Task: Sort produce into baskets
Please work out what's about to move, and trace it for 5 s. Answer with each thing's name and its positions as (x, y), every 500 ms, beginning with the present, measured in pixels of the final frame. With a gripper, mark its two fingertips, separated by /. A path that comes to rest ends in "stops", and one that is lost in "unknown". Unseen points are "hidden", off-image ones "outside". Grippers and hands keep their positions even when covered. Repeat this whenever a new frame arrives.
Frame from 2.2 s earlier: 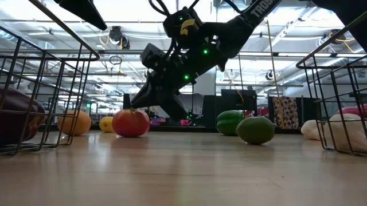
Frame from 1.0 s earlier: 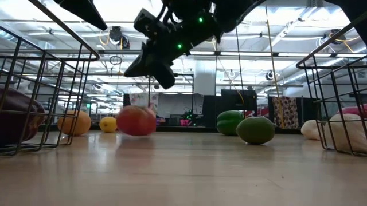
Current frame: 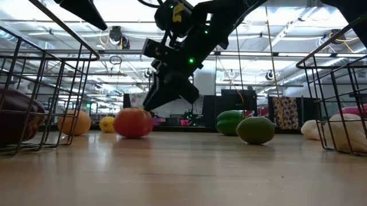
red tomato: (133, 123) (131, 123) (130, 123) (130, 123) (129, 123) (123, 122) (125, 122) (125, 122) (125, 122) (125, 118) (125, 107)
robot's left gripper: (107, 29)/(106, 29) (107, 28)/(106, 28) (110, 39)/(110, 40) stops
robot's right gripper: (144, 109)/(143, 105) (141, 106)/(140, 104) (135, 98)/(135, 96) (134, 100)/(135, 101) (136, 105)/(137, 106) (139, 101)/(140, 103) (130, 95)/(130, 94) (125, 97)/(125, 95) (122, 100)/(123, 99) (124, 104)/(124, 104) (124, 103)/(124, 103)

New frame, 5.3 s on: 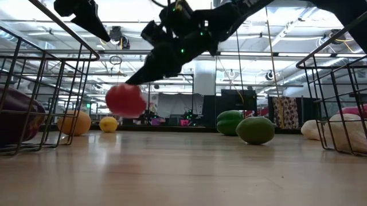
red tomato: (126, 101) (110, 40) hidden hidden (1, 25) (7, 94) stops
robot's left gripper: (110, 40)/(110, 40) (106, 35)/(106, 37) (105, 29)/(105, 31) (105, 25)/(106, 27) (105, 26)/(106, 29) (106, 29)/(106, 31) (104, 34)/(105, 35) (103, 39)/(103, 40) (104, 39)/(104, 39) (108, 40)/(108, 41) (116, 43)/(116, 44)
robot's right gripper: (125, 84)/(125, 84) (122, 31)/(122, 31) outside outside outside outside outside (183, 24)/(181, 28) (214, 75)/(213, 74) (230, 80)/(231, 80) (228, 84)/(231, 84)

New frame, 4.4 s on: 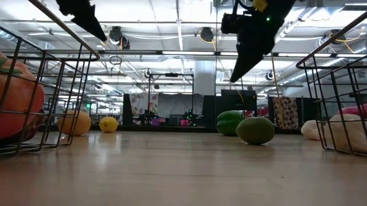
green bell pepper: (231, 123) (231, 123) (231, 123) (231, 123) (231, 123) (231, 123) (231, 123) (229, 123) (230, 122) (238, 120) (251, 97)
robot's left gripper: (106, 39)/(106, 40) (119, 41)/(119, 43) stops
robot's right gripper: (231, 83)/(232, 82) (231, 85)/(233, 84) (231, 87)/(234, 87) (247, 100)/(250, 100) (248, 108)/(249, 107) (248, 121)/(249, 119) (243, 119)/(244, 117) (242, 124)/(243, 122) (241, 123)/(241, 122) (240, 122)/(240, 122) (252, 100)/(252, 100)

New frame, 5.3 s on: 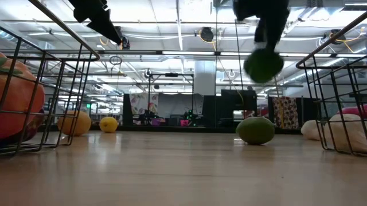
white garlic bulb: (314, 130) (314, 130) (314, 130) (314, 130) (314, 130) (314, 130) (314, 130) (314, 130) (314, 109) (312, 58) (311, 27)
robot's left gripper: (120, 42)/(120, 43) (120, 43)/(120, 43) (120, 43)/(119, 43) (132, 32)/(132, 31) (118, 44)/(118, 45) (119, 43)/(119, 44) (127, 37)/(126, 38) stops
robot's right gripper: (268, 57)/(268, 57) outside outside (293, 19)/(293, 19) (279, 79)/(279, 79) (289, 107)/(297, 104) (294, 127)/(314, 121) (305, 138)/(325, 131) (304, 140)/(318, 135) (274, 92)/(284, 97) outside/(345, 22)

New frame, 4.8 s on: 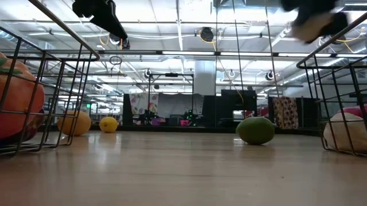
red bell pepper: (358, 124) (358, 124) (358, 124) (358, 124) (358, 124) (358, 124) (358, 124) (358, 124) (355, 123) (346, 123) (345, 123)
robot's left gripper: (127, 38)/(126, 38) (126, 38)/(126, 38) (131, 34)/(131, 34) (135, 45)/(135, 45) (136, 49)/(135, 50) (152, 36)/(152, 36) (143, 46)/(142, 47) stops
robot's right gripper: (292, 32)/(300, 48) outside outside outside (287, 28)/(298, 40) (280, 53)/(289, 53) (317, 87)/(323, 84) (366, 94)/outside (361, 106)/(363, 105) (313, 110)/(315, 110) outside

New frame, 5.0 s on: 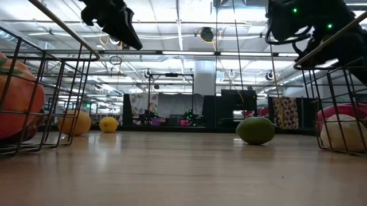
red bell pepper: (345, 123) (345, 123) (285, 123) (272, 123) (270, 123) (273, 123) (276, 123) (280, 123) (286, 123) (292, 123) (291, 116)
robot's left gripper: (141, 48)/(140, 48) (140, 49)/(138, 49) (140, 49)/(138, 49) (138, 50)/(136, 51) (131, 55)/(130, 56) stops
robot's right gripper: outside (357, 103)/(357, 103) (296, 106)/(296, 106) (252, 88)/(253, 88) (230, 103)/(231, 104) (240, 125)/(243, 123) (241, 124)/(243, 122) (245, 127)/(246, 124) (262, 128)/(261, 124) (269, 125)/(268, 123) (272, 123)/(272, 123)

